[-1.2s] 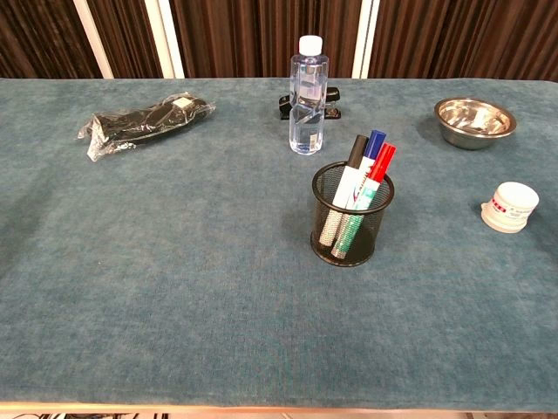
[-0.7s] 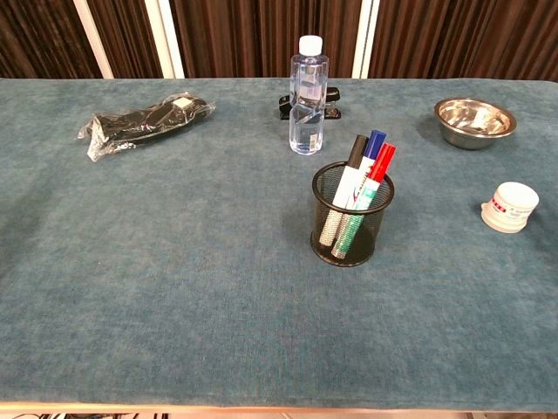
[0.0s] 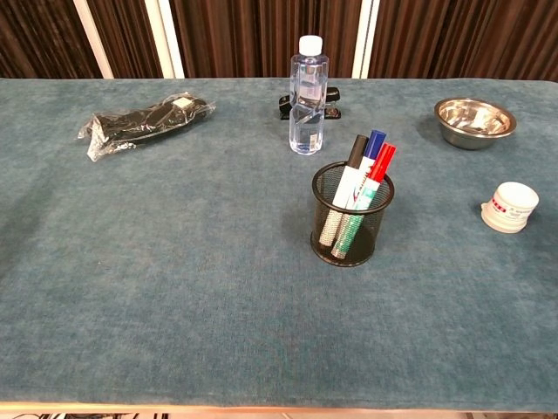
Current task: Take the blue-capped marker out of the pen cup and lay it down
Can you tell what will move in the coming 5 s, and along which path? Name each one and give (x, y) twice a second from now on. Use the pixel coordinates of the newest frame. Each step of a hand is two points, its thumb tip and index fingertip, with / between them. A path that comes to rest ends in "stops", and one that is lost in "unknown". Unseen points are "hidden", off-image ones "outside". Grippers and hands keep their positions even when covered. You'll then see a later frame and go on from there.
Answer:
five-fingered robot hand: outside (480, 161)/(455, 142) (444, 164)/(426, 150) (407, 168)/(400, 154) (390, 170)/(388, 152) (380, 167)/(382, 148) (373, 163)/(377, 144) (371, 162)/(376, 144) (368, 160)/(374, 143) (363, 157)/(369, 142) (364, 149)/(370, 134)

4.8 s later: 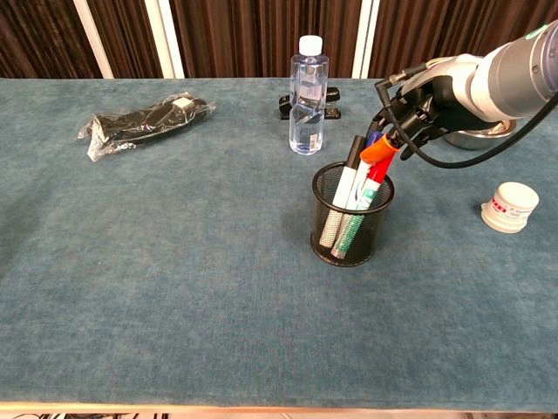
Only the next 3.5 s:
blue-capped marker: (357, 186) (363, 165) (385, 100) (471, 47) (493, 140) (472, 199) (437, 208) (424, 212)
five-fingered robot hand: (362, 157)/(369, 142) (366, 137)/(372, 120) (392, 65)/(402, 48) (484, 3)/(493, 0) (498, 108)/(497, 95) (466, 172)/(464, 157) (462, 136)/(449, 89) outside

